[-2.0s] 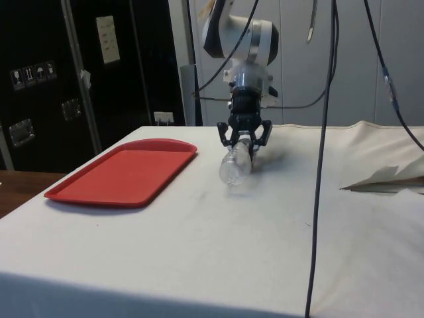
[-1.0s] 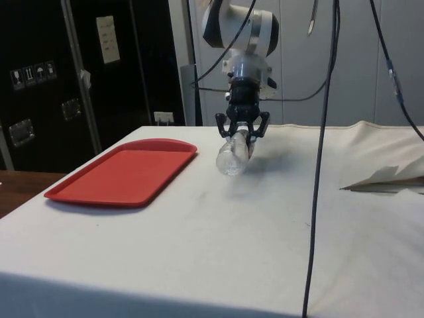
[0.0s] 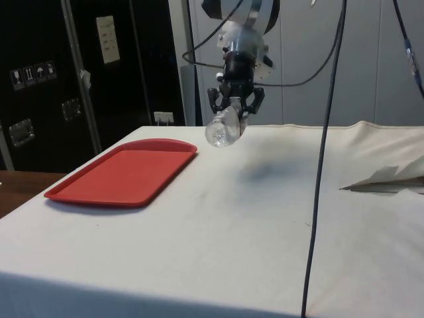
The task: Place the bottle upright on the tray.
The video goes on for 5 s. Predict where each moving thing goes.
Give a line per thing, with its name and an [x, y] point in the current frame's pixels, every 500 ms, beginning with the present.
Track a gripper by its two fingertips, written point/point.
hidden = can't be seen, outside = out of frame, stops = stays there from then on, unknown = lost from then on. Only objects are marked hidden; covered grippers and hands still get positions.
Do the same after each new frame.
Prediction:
clear plastic bottle: [226, 125] [219, 105] [215, 94] [209, 89] [198, 86] [181, 81] [163, 78] [147, 81] [137, 85] [136, 89] [134, 92]
black two-finger gripper: [227, 132]/[240, 133] [221, 111]/[235, 113] [216, 100]/[230, 101] [211, 92]/[225, 94] [201, 87]/[215, 88] [184, 80]/[198, 81] [166, 76]/[179, 77] [149, 78]/[163, 79] [138, 81]/[151, 83] [136, 83]/[149, 85] [133, 86]/[146, 88]

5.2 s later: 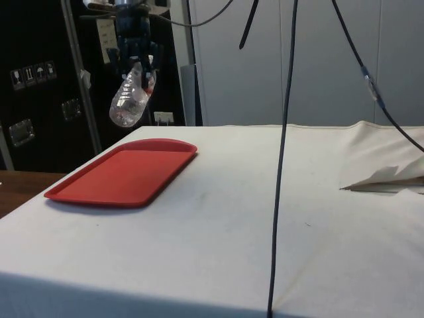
clear plastic bottle: [134, 93] [138, 96] [141, 98] [145, 97] [148, 96] [150, 94] [153, 90] [156, 86] [158, 81] [158, 77] [156, 72]
black two-finger gripper: [132, 87]/[145, 89] [135, 90]/[148, 92] [137, 91]/[150, 93] [140, 90]/[153, 92] [143, 89]/[156, 90] [145, 87]/[158, 89] [147, 85]/[159, 87] [149, 81]/[162, 83] [152, 78]/[164, 79] [152, 74]/[164, 76] [151, 71]/[162, 73]

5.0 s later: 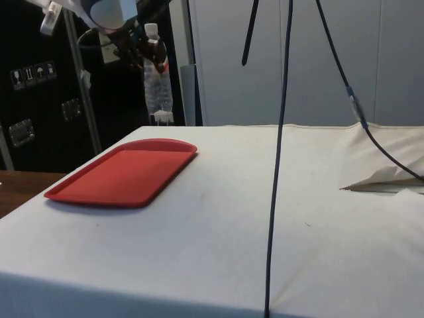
clear plastic bottle: [156, 72] [155, 70] [153, 69] [147, 67] [143, 67] [143, 67] [138, 68] [135, 69] [134, 69] [134, 70] [134, 73]
black two-finger gripper: [151, 71]/[162, 73] [149, 68]/[161, 70] [147, 67]/[158, 68] [142, 66]/[152, 67] [139, 66]/[149, 67] [138, 66]/[148, 68] [134, 67]/[144, 68] [131, 67]/[140, 68] [131, 66]/[139, 67] [131, 67]/[140, 68] [131, 70]/[140, 70]

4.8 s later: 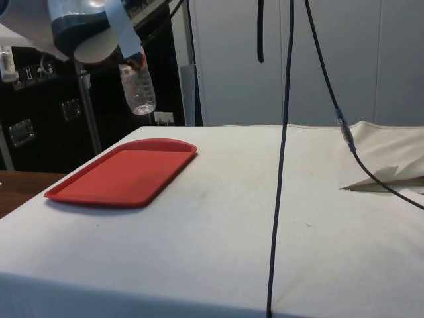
clear plastic bottle: [134, 72] [134, 74] [134, 80] [135, 87] [137, 95] [139, 100] [140, 99] [140, 101] [141, 104] [141, 107] [142, 117]
black two-finger gripper: [131, 69]/[140, 70] [132, 71]/[140, 72] [132, 77]/[140, 78] [133, 84]/[141, 86] [135, 91]/[143, 94] [137, 97]/[145, 100] [138, 96]/[146, 99] [138, 98]/[146, 101] [139, 100]/[147, 104] [139, 103]/[147, 108] [140, 113]/[148, 118]

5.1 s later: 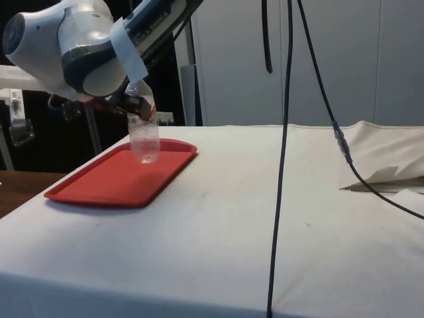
clear plastic bottle: [142, 119] [142, 126] [144, 131] stops
black two-finger gripper: [140, 115]/[148, 121] [140, 122]/[148, 127] [142, 127]/[150, 133] [144, 130]/[151, 136] [145, 130]/[153, 136] [144, 129]/[155, 135] [134, 126]/[162, 134] [133, 125]/[162, 133] [130, 121]/[158, 129] [127, 119]/[155, 126] [124, 116]/[152, 124]

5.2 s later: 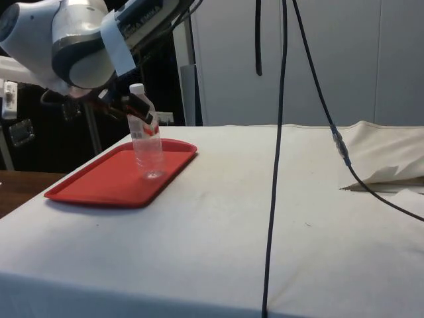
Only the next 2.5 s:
black two-finger gripper: [123, 115]/[150, 123] [118, 105]/[145, 109] [115, 85]/[142, 89] [110, 70]/[137, 72] [114, 57]/[142, 55] [118, 44]/[146, 39]

